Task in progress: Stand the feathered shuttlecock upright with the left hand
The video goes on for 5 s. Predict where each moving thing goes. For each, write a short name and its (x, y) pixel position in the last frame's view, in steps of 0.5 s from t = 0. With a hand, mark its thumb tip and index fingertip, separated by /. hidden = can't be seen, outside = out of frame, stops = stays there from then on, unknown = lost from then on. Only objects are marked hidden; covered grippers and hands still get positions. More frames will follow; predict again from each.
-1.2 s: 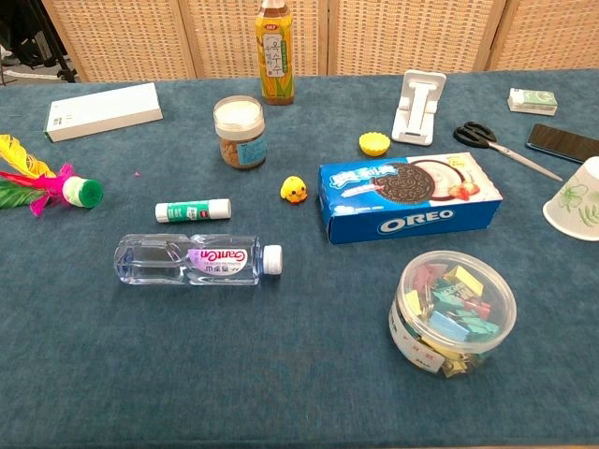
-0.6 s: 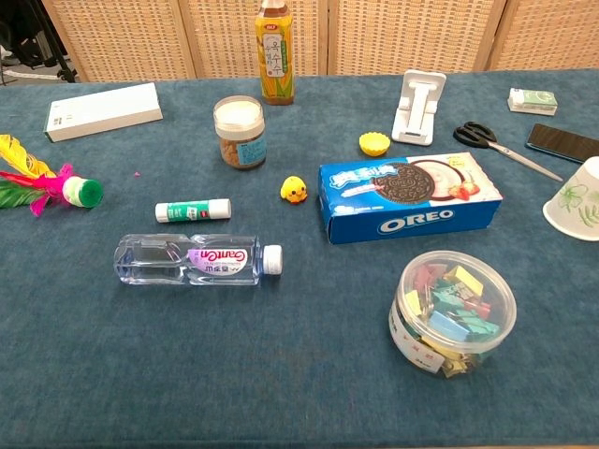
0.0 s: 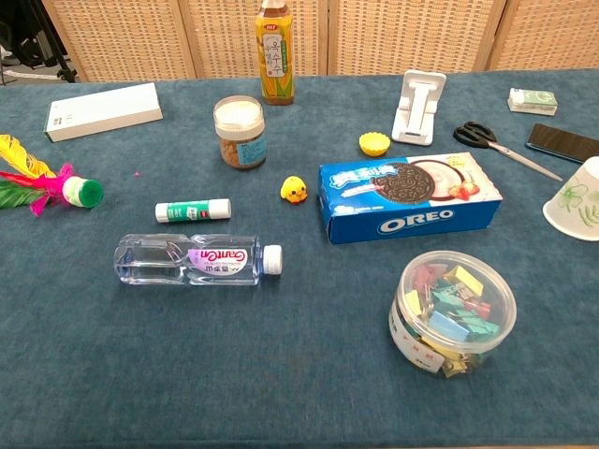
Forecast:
colorful feathered shuttlecock: (42, 181) (42, 181) (42, 181) (42, 181) (42, 181) (42, 181) (42, 178) (41, 162) (43, 129) (49, 121) (60, 112)
left five-fingered robot hand: outside outside outside outside outside outside outside outside outside (1, 74)/(5, 65) (20, 66)/(24, 58)

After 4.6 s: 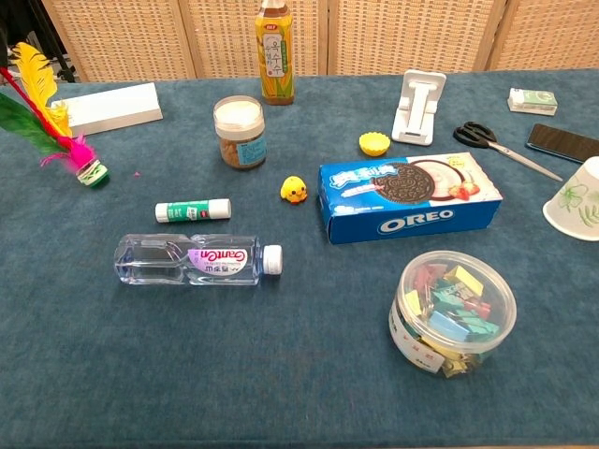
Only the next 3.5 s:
colorful feathered shuttlecock: (51, 121) (63, 109) (65, 109) (74, 109) (82, 109) stops
left five-fingered robot hand: (1, 74)/(5, 65) (24, 65)/(29, 56) (31, 64)/(36, 54) (49, 64)/(53, 52) (65, 62)/(67, 45) (66, 46)/(65, 17) outside outside

